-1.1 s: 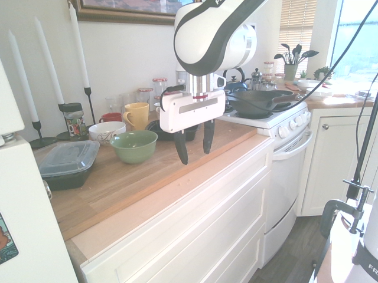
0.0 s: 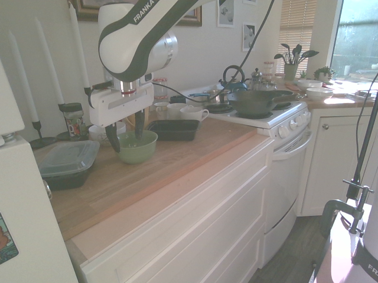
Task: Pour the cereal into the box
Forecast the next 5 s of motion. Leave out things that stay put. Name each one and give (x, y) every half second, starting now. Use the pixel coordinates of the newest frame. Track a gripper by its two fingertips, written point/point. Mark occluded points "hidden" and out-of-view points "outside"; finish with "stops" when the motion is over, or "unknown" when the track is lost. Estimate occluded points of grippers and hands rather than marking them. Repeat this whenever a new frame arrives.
green bowl: (134, 147) (134, 147) (134, 147) (134, 146) (135, 138) (136, 121) (141, 108) (152, 103) (165, 103) (168, 109) (166, 106)
robot gripper: (118, 152)/(138, 139) (113, 167)/(132, 150) (113, 169)/(129, 154) (117, 163)/(126, 153) (119, 151)/(124, 146) (117, 129)/(123, 126) (121, 111)/(128, 110) (134, 100)/(141, 99) (148, 97)/(154, 97) (152, 101)/(158, 101) (151, 94)/(157, 96)

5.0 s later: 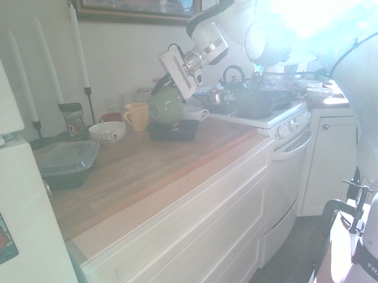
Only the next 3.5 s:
green bowl: (166, 106) (166, 104) (165, 104) (168, 100) (155, 109) (144, 131) (139, 140) (137, 145)
robot gripper: (151, 94)/(157, 96) (153, 91)/(158, 93) (153, 90)/(158, 93) (152, 91)/(158, 92) (138, 111)/(144, 109) (131, 145)/(135, 139) (126, 156)/(131, 148) (124, 160)/(131, 151)

